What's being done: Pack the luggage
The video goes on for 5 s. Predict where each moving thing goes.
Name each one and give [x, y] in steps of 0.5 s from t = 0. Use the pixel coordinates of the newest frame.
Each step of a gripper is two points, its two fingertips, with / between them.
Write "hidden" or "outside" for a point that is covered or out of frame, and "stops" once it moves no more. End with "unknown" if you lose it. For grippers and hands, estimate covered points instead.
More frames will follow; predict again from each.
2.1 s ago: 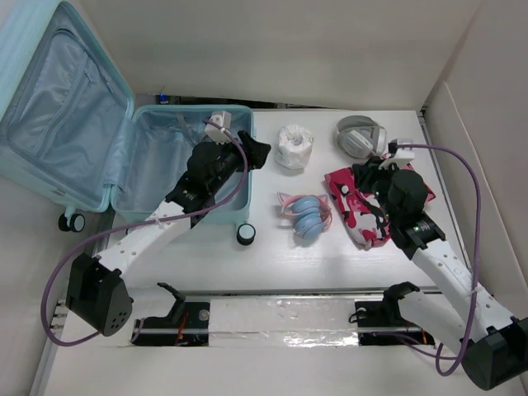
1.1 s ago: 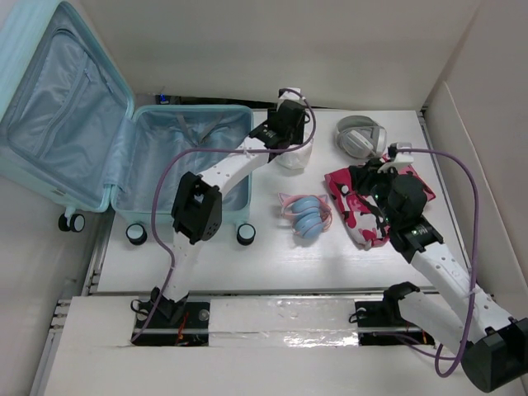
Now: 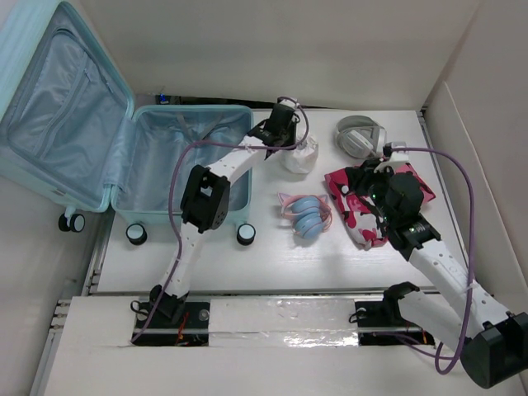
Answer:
white wrapped bundle: [299, 153] [245, 117] [181, 133] [168, 151] [162, 152] stops
pink and blue cat-ear headphones: [305, 215] [305, 215] [305, 215] [305, 215] [305, 215] [305, 215] [305, 215] [308, 215] [310, 214] [313, 200] [275, 170]
robot's left gripper: [288, 142]/[294, 142] [193, 88]/[199, 85] [163, 135]/[168, 131] [157, 136]/[177, 123] [280, 151]/[284, 151] [275, 212]/[296, 216] [274, 212]/[292, 213] [277, 207]/[294, 207] [282, 206]/[291, 206] [284, 204]/[289, 205] [238, 143]/[242, 142]

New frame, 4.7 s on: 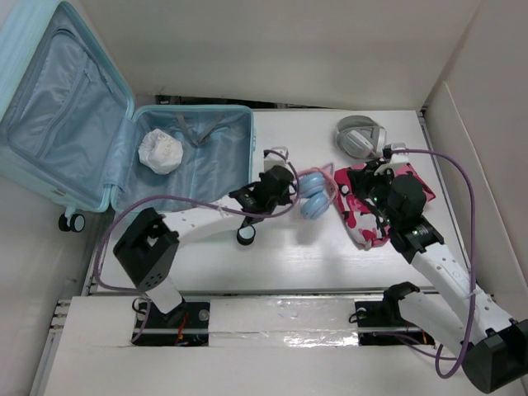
pink and blue cat-ear headphones: [313, 191] [250, 155] [214, 140] [217, 148] [217, 148] [217, 148] [217, 148] [217, 148] [216, 149] [214, 152] [213, 153]
grey-white headphones: [361, 137] [361, 137] [361, 137] [361, 137] [360, 137] [360, 137] [359, 138] [283, 127] [211, 137] [174, 170] [172, 182]
robot's left gripper: [282, 188]/[287, 188] [198, 137]/[201, 135] [187, 160]/[194, 154] [188, 145]/[202, 133] [265, 171]/[270, 171] [256, 181]/[270, 187] [257, 186]/[271, 193] [248, 189]/[261, 195] [218, 188]/[230, 196] [215, 187]/[227, 193] [228, 188]/[235, 190]
robot's right gripper: [348, 169]/[349, 169] [349, 169]/[350, 169] [350, 169]/[351, 169] [353, 169]/[353, 169] [346, 135]/[366, 136] [350, 133]/[372, 130] [345, 146]/[354, 143] [322, 135]/[331, 130] [198, 164]/[203, 156] [170, 187]/[179, 175] [254, 145]/[254, 145]

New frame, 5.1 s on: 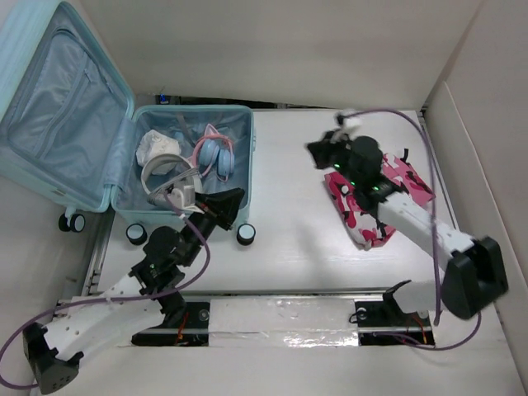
pink camouflage garment: [379, 199] [378, 198] [370, 192] [352, 180] [352, 180] [356, 181] [300, 168] [244, 155] [198, 146] [193, 147] [192, 147]
robot's left gripper: [241, 188]/[244, 189] [286, 206]/[290, 207] [289, 204]/[303, 207] [299, 190]/[313, 191] [300, 179]/[323, 181] [322, 178]/[327, 178] [314, 155]/[318, 155] [193, 116]/[197, 115] [152, 146]/[156, 144] [128, 154]/[143, 145] [61, 188]/[67, 179]
robot's right gripper: [306, 145]/[306, 145] [423, 202]/[440, 222] [382, 205]/[386, 210] [369, 186]/[382, 202] [383, 179]/[396, 185] [367, 175]/[380, 178] [364, 172]/[377, 173] [349, 176]/[363, 176] [348, 179]/[362, 179] [346, 183]/[346, 183] [332, 188]/[332, 188]

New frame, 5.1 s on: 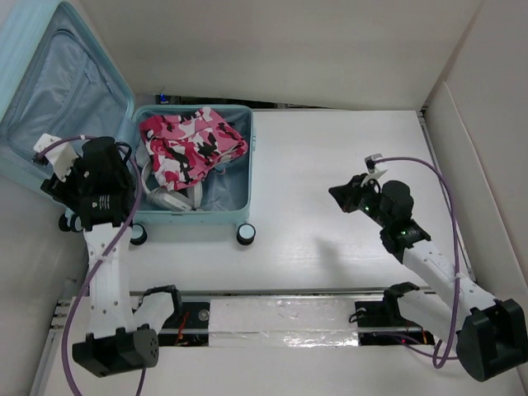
white wrapped bundle: [158, 152] [158, 152] [158, 152] [165, 153] [172, 150] hidden hidden [176, 152] stops
grey-white headphones: [172, 182] [172, 182] [172, 182] [191, 178] [204, 172] [204, 172] [202, 177] stops
pink camouflage garment: [192, 147] [192, 147] [192, 147] [200, 140] [208, 133] [208, 133] [211, 140] stops
light blue suitcase: [122, 132] [122, 132] [123, 130] [148, 130] [173, 125] [167, 127] [142, 141] [138, 142] stops
robot's left gripper: [56, 196]/[68, 179] [47, 192]/[60, 177] [50, 182]/[53, 178] [113, 186]/[119, 183] [149, 163]/[158, 162] [192, 150]/[196, 150] [206, 157]/[212, 157] [95, 198]/[106, 182] [91, 214]/[109, 191] [89, 202]/[108, 174] [69, 218]/[88, 190]
robot's right gripper: [329, 189]/[329, 189] [317, 191]/[318, 191] [312, 192]/[313, 191] [309, 195]/[310, 195] [299, 173]/[319, 170] [274, 168]/[279, 167] [275, 179]/[278, 178] stops

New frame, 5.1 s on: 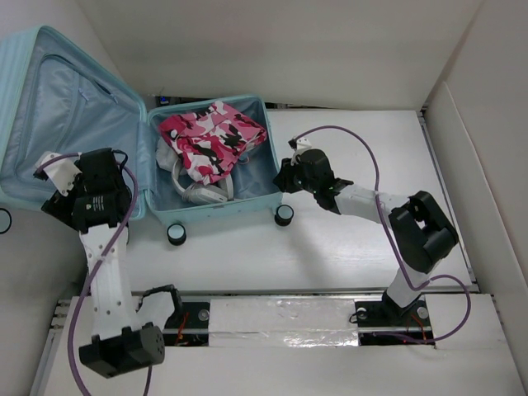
grey-white headphones: [202, 177] [202, 177] [201, 177] [194, 176] [187, 176] hidden hidden hidden hidden hidden hidden
light blue suitcase: [138, 142] [139, 141] [143, 134] [158, 128] [177, 138] [188, 161] [194, 163] [194, 163] [203, 164] [238, 168] [263, 167]
robot's left gripper: [67, 219]/[87, 193] [67, 210]/[71, 204] [93, 185]/[97, 181] [121, 179]/[128, 174] [251, 193]/[254, 193] [237, 166]/[257, 162] [129, 124]/[144, 111] [96, 141]/[111, 127] [110, 168]/[122, 156] [155, 187]/[166, 176] [178, 205]/[202, 189]
robot's right gripper: [273, 181]/[277, 180] [273, 182]/[277, 180] [271, 182]/[275, 180] [263, 184]/[267, 183] [251, 190]/[257, 188] [260, 208]/[269, 203] [294, 197]/[294, 197] [295, 198]/[295, 198] [291, 184]/[291, 184] [296, 158]/[297, 157] [328, 121]/[341, 122]

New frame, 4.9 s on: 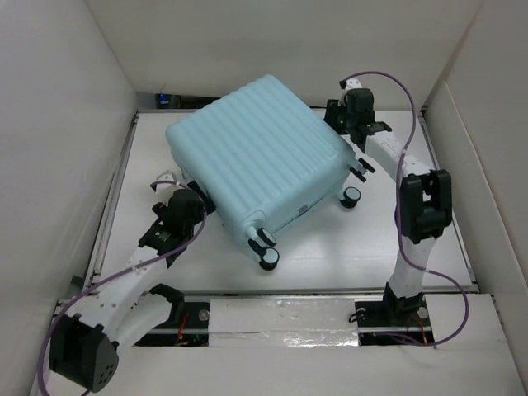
light blue suitcase: [262, 166] [265, 169] [265, 169] [266, 165] [278, 162] [275, 165] [275, 165] [273, 164] [272, 158] [268, 156] [267, 155]
robot's left gripper: [183, 212]/[207, 198] [152, 110]/[166, 95] [168, 131]/[182, 120] [178, 148]/[190, 136] [201, 206]/[215, 196] [187, 193]/[208, 179] [170, 138]/[186, 121] [177, 130]/[193, 115] [176, 136]/[189, 120] [165, 137]/[180, 116] [192, 194]/[194, 193]
robot's right gripper: [322, 124]/[332, 124] [346, 162]/[346, 162] [325, 209]/[325, 209] [328, 186]/[328, 186] [328, 127]/[331, 127] [332, 114]/[348, 113] [349, 197]/[349, 197] [339, 200]/[339, 200] [337, 183]/[337, 183] [337, 167]/[352, 169] [333, 207]/[333, 207]

